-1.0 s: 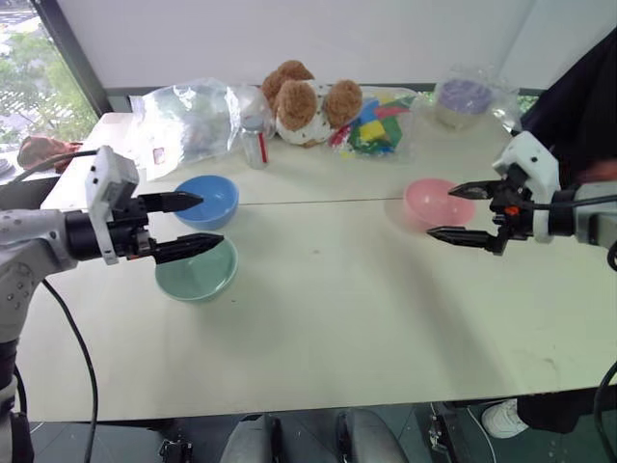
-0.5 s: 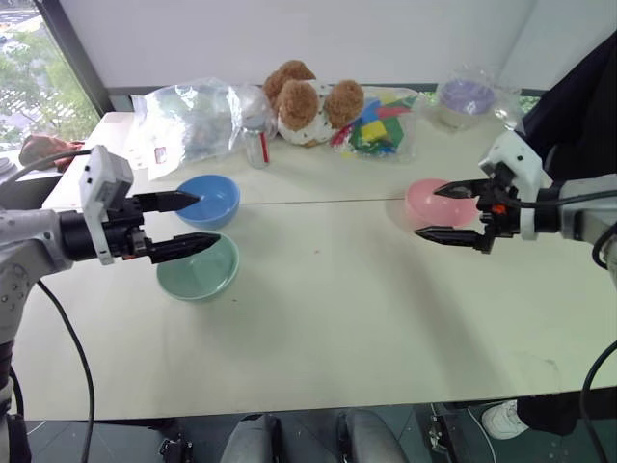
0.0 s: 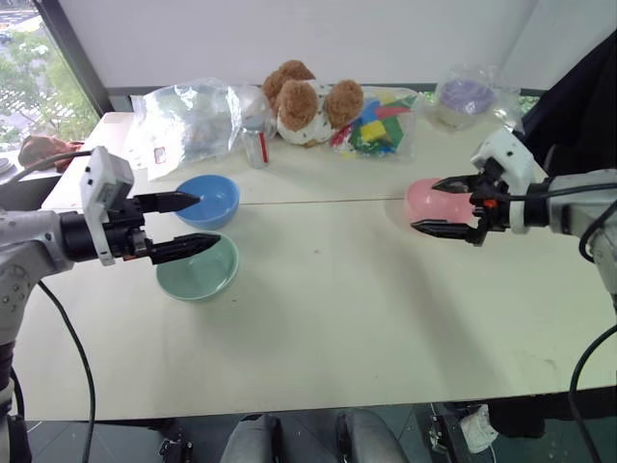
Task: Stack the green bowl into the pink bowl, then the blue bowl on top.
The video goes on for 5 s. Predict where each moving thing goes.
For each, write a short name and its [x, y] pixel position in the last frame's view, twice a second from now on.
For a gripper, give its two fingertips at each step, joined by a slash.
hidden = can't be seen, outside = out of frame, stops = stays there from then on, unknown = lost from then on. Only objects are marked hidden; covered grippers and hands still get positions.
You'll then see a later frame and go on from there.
pink bowl: [440, 205] [440, 205] [388, 221] [336, 237] [329, 249] stops
green bowl: [197, 267] [197, 267] [197, 267] [197, 267] [197, 267] [197, 267] [233, 259] [293, 245] [332, 241] [331, 245] [331, 246]
blue bowl: [204, 202] [204, 202] [204, 202] [204, 202] [204, 202] [204, 202] [204, 202] [204, 202] [204, 202] [204, 202] [226, 200]
left gripper: [201, 199]/[222, 236] [206, 200]/[227, 237] [201, 201]/[223, 239] [197, 203]/[220, 242] [195, 225]/[217, 265] [192, 270]/[201, 314] [225, 278]/[230, 309] [280, 265]/[283, 285] [308, 248]/[310, 265] [269, 193]/[270, 229] [233, 189]/[239, 227]
right gripper: [431, 186]/[410, 225] [422, 205]/[401, 232] [380, 230]/[366, 252] [337, 255]/[330, 272] [315, 248]/[323, 297] [339, 226]/[339, 276] [362, 223]/[355, 272] [391, 224]/[377, 269] [410, 226]/[391, 268] [388, 211]/[370, 254] [378, 207]/[362, 252]

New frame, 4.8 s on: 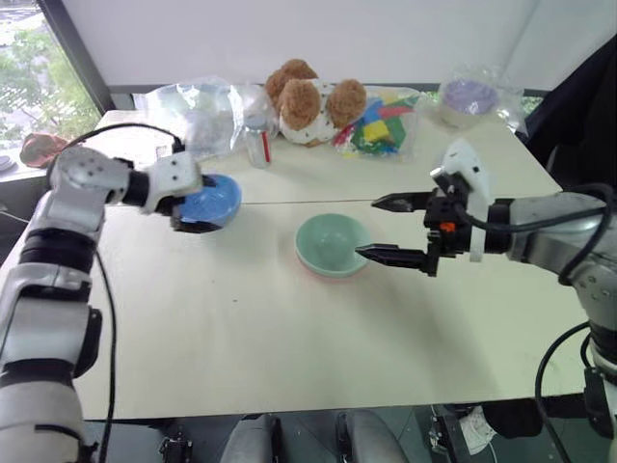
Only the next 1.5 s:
blue bowl: [204, 202] [258, 198] [311, 195] [348, 211]
left gripper: [217, 184]/[223, 227] [257, 195]/[263, 228] [298, 206]/[304, 230] [326, 230]/[330, 247]
right gripper: [370, 204]/[355, 250] [389, 211]/[372, 255] [409, 218]/[389, 260] [427, 221]/[403, 262]

